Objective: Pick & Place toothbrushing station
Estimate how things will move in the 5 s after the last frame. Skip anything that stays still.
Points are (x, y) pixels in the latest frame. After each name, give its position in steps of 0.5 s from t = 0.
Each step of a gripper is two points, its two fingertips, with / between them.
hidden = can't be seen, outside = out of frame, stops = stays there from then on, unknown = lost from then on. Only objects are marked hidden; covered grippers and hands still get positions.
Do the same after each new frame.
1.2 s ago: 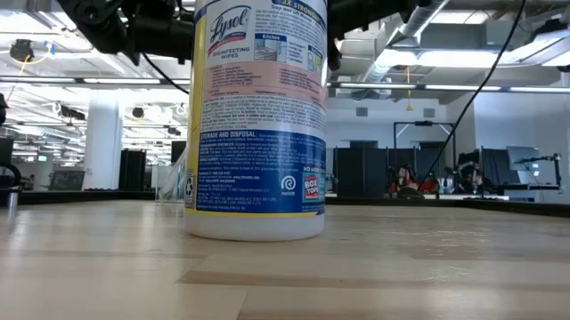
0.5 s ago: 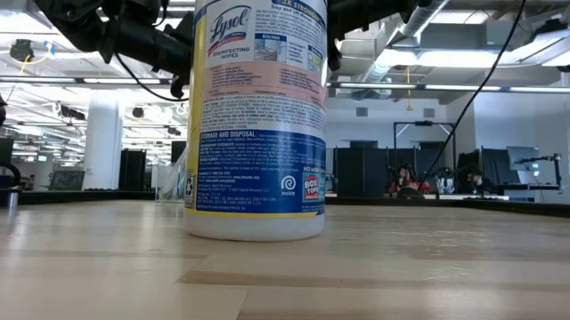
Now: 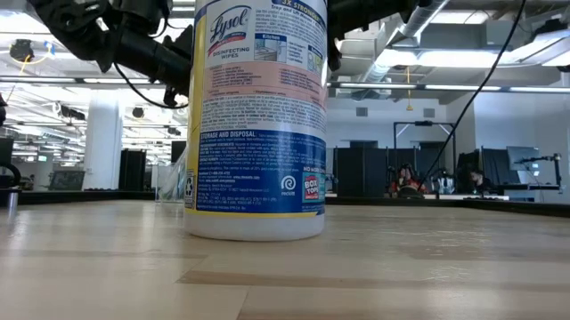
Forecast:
robot's left gripper: (231, 95)/(232, 94) (234, 112)/(235, 112) (238, 127)/(240, 127) (239, 140)/(240, 139) (240, 139)/(243, 138) (237, 125)/(244, 122) (229, 63)/(233, 56) (191, 34)/(191, 24) (164, 72)/(165, 63) (148, 109)/(149, 99) (152, 103)/(151, 91)
robot's right gripper: (276, 33)/(280, 45) (277, 33)/(280, 45) (277, 33)/(280, 45) (277, 33)/(280, 45) (277, 33)/(280, 45) (277, 33)/(280, 44) (294, 29)/(296, 38) (329, 43)/(332, 53) (384, 60)/(386, 70) (427, 67)/(427, 78) (443, 102)/(444, 113)

